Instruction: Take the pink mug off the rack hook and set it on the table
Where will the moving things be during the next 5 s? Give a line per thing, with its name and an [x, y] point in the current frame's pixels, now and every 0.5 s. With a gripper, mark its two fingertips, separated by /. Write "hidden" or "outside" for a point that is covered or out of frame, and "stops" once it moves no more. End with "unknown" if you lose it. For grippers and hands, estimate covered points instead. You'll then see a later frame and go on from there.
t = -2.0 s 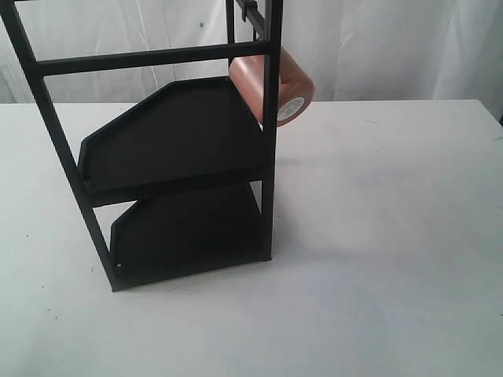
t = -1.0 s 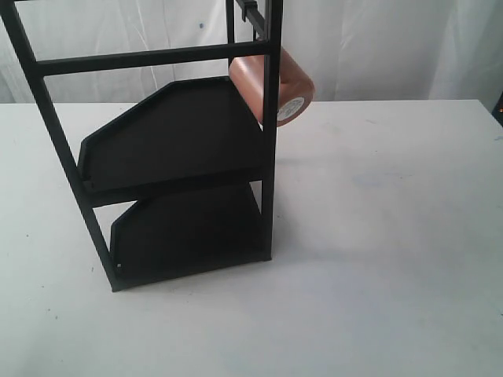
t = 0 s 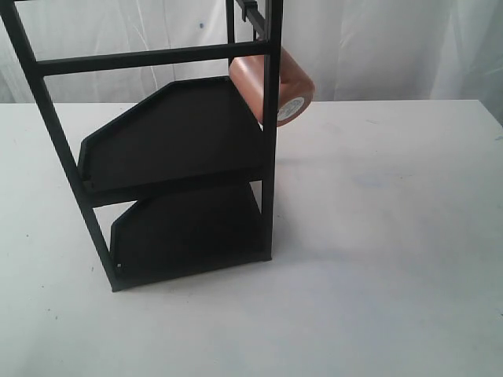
pink mug: [272, 85] [272, 85] [272, 85] [272, 85] [272, 85] [272, 85] [272, 85] [272, 85] [275, 85] [279, 85] [284, 85]
robot's right gripper: outside outside [501, 222]/[501, 222] [422, 104]/[422, 104] [319, 38]/[348, 42] [349, 5]/[371, 21] [334, 8]/[353, 22] [293, 12]/[309, 24] [272, 31]/[288, 36] [262, 55]/[276, 59] [266, 60]/[268, 61]

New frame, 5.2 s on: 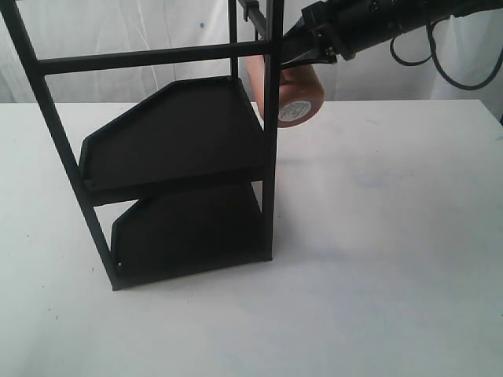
pink mug: [285, 85] [288, 79] [297, 69] [321, 66] [347, 73] [369, 70] [404, 80] [427, 99] [393, 117] [359, 123] [379, 119]
robot's right gripper: [266, 60]/[268, 61] [267, 54]/[269, 54] [267, 45]/[270, 45] [290, 36]/[292, 37] [324, 90]/[326, 89] [356, 61]/[360, 58] [337, 106]/[341, 102] [384, 108]/[390, 105] [353, 115]/[359, 112] [311, 162]/[315, 158] [344, 132]/[349, 129]

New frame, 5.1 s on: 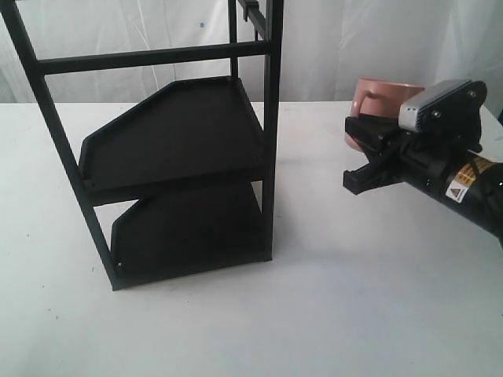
pink mug: [384, 118] [360, 123] [336, 128] [331, 144] [327, 160] [329, 172] stops
robot's right gripper: [349, 121]/[353, 119] [329, 103]/[332, 101] [318, 137]/[320, 134] [313, 168]/[315, 165] [312, 171]/[314, 168] [310, 186]/[312, 184] [310, 185]/[312, 183] [307, 190]/[315, 179] [308, 191]/[316, 181] [309, 106]/[309, 106] outside

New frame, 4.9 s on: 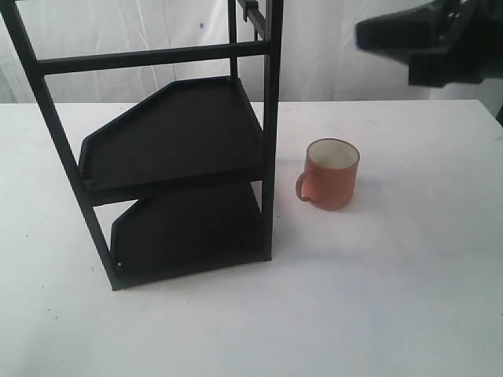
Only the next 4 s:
robot's right gripper: [377, 19]/[377, 19] outside [487, 199]/[487, 199] outside outside outside outside stops

